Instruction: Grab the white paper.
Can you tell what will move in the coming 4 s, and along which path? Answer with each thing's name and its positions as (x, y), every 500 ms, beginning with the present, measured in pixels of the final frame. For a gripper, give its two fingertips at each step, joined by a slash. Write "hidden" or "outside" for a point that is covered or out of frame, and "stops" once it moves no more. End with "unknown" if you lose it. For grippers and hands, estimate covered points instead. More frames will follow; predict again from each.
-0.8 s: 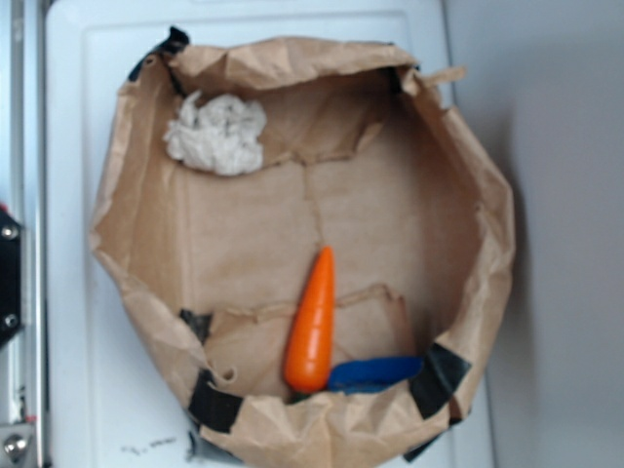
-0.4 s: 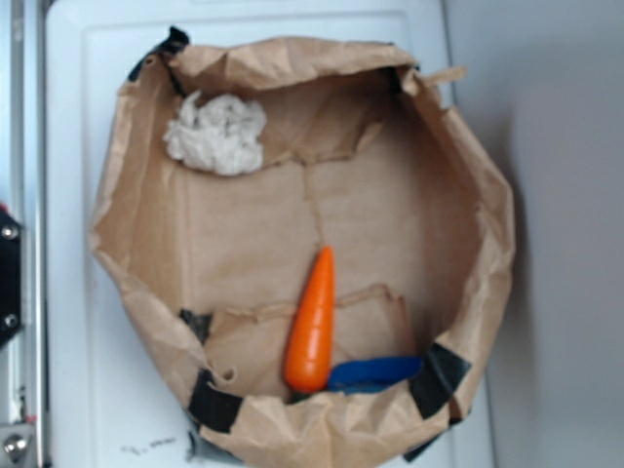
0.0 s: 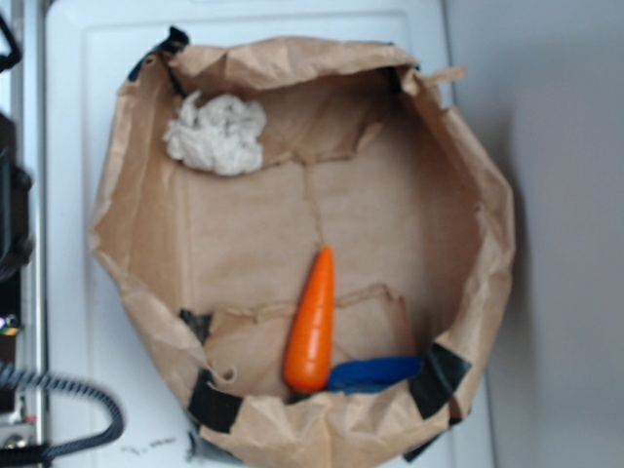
black robot gripper: outside outside (314, 214)/(211, 180) (346, 205)/(249, 173) (328, 185)/(241, 158) (307, 173)/(224, 147) (282, 154)/(201, 138) (258, 150)/(200, 141) (246, 155)/(208, 146)

